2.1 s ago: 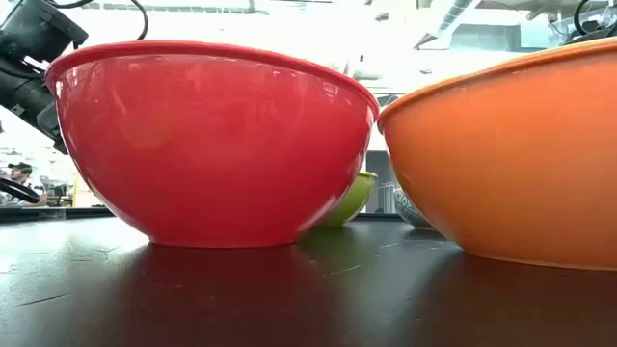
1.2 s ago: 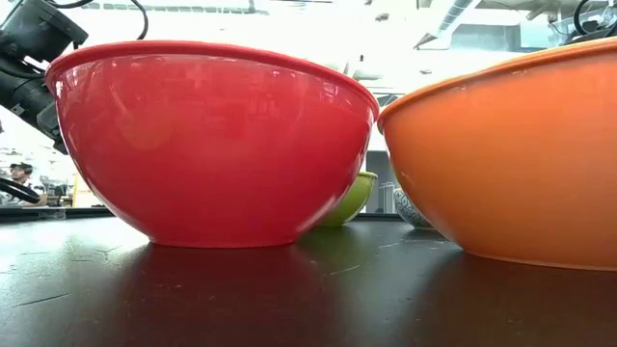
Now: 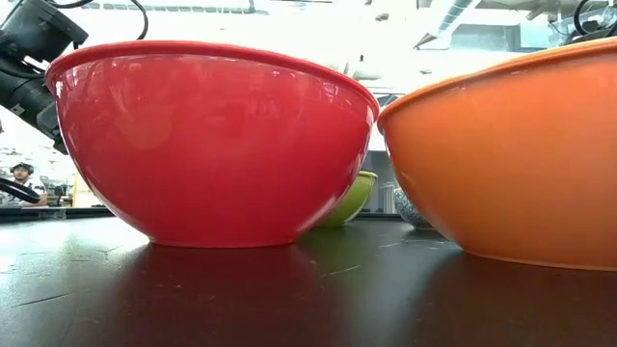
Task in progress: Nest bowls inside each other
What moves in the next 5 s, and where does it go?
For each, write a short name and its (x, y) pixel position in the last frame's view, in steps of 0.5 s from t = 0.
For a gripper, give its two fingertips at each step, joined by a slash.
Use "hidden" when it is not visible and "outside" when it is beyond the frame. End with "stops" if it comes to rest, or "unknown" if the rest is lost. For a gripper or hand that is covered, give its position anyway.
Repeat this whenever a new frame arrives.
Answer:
right gripper: outside outside outside (509, 42)/(517, 45) (468, 17)/(481, 14) (492, 52)/(521, 46) (516, 87)/(562, 79) (534, 108)/(586, 99) (549, 119)/(599, 112) (564, 130)/(612, 125) (578, 123)/(593, 123)

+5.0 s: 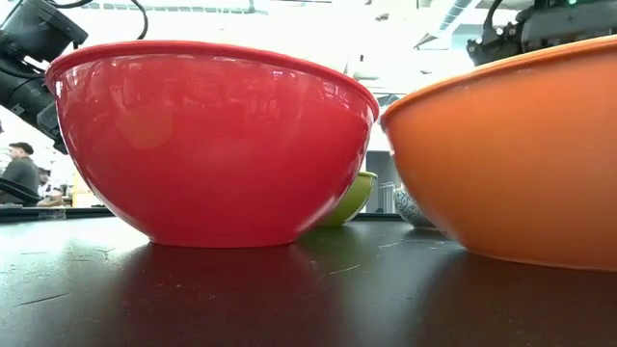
orange bowl: (533, 152) (499, 32) (353, 53) (210, 82) hidden hidden hidden hidden hidden hidden hidden
right gripper: (578, 123)/(593, 123) outside outside (291, 89)/(302, 93) (276, 128)/(299, 135) (297, 134)/(318, 141) (321, 137)/(339, 145) (340, 147)/(356, 155) (349, 170)/(367, 177) (354, 182)/(364, 187) (350, 168)/(356, 171)

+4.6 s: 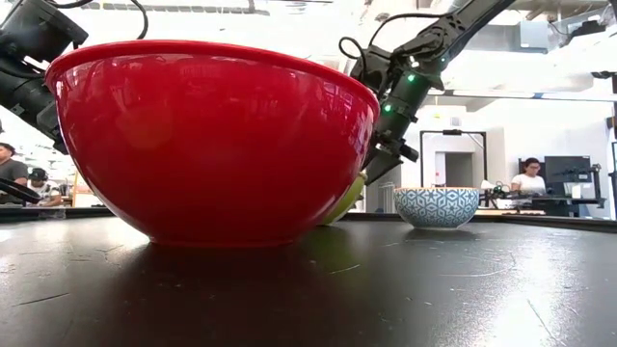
red bowl: (213, 143) (206, 138) (198, 134) (194, 131) stops
lime green bowl: (312, 196) hidden hidden hidden (222, 40) hidden hidden hidden hidden hidden hidden
right gripper: (356, 185)/(362, 188) (348, 162)/(353, 165) (339, 139)/(345, 143) (324, 108)/(330, 112) (298, 65)/(304, 70) (274, 86)/(282, 91) (263, 108)/(275, 114) (259, 104)/(278, 111) (255, 97)/(280, 104) (252, 88)/(276, 94) (237, 119)/(260, 126)

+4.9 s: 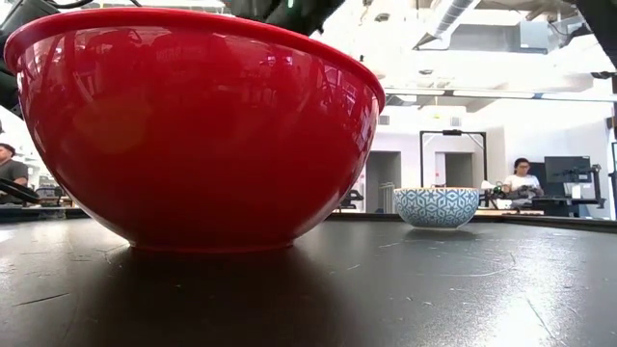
right gripper: (236, 111)/(260, 118) (239, 154)/(260, 160) (242, 184)/(260, 190) (248, 161)/(261, 167) (253, 139)/(262, 143) (253, 103)/(261, 107) (251, 78)/(259, 82) (254, 114)/(266, 120) (258, 130)/(280, 137) (270, 106)/(291, 113) (354, 118)/(363, 122)

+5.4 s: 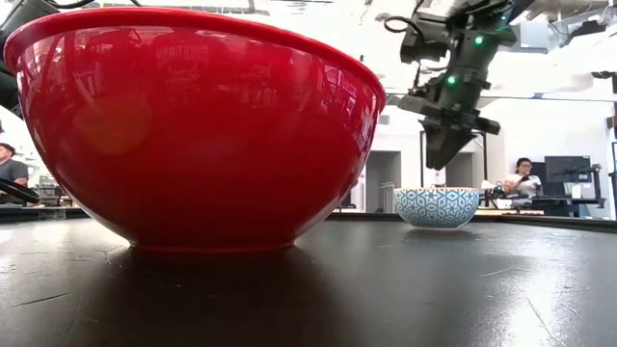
blue and white patterned bowl: (437, 207) (437, 207) (437, 207) (385, 154) (314, 64) (237, 2) (192, 7) (179, 26) (174, 35) hidden hidden
right gripper: (429, 168)/(439, 171) (434, 192)/(455, 192) (451, 208)/(458, 208) (406, 152)/(412, 155) (344, 70)/(349, 76) (279, 16)/(286, 22) (239, 25)/(247, 31) (223, 45)/(232, 51) (218, 60)/(226, 66) (219, 76)/(229, 82) (220, 84)/(234, 91)

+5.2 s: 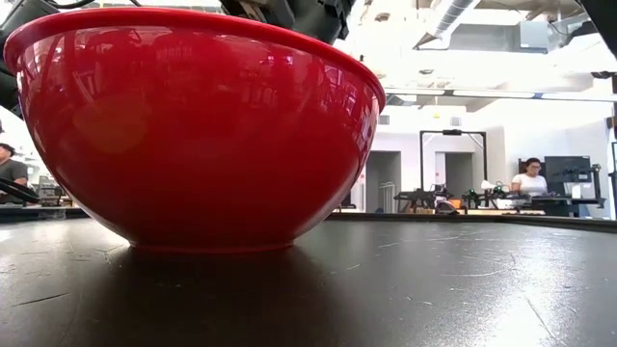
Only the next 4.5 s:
right gripper: (220, 85)/(237, 93) (227, 60)/(245, 67) (224, 79)/(242, 87) (228, 103)/(246, 111) (245, 58)/(260, 63) outside outside outside outside outside

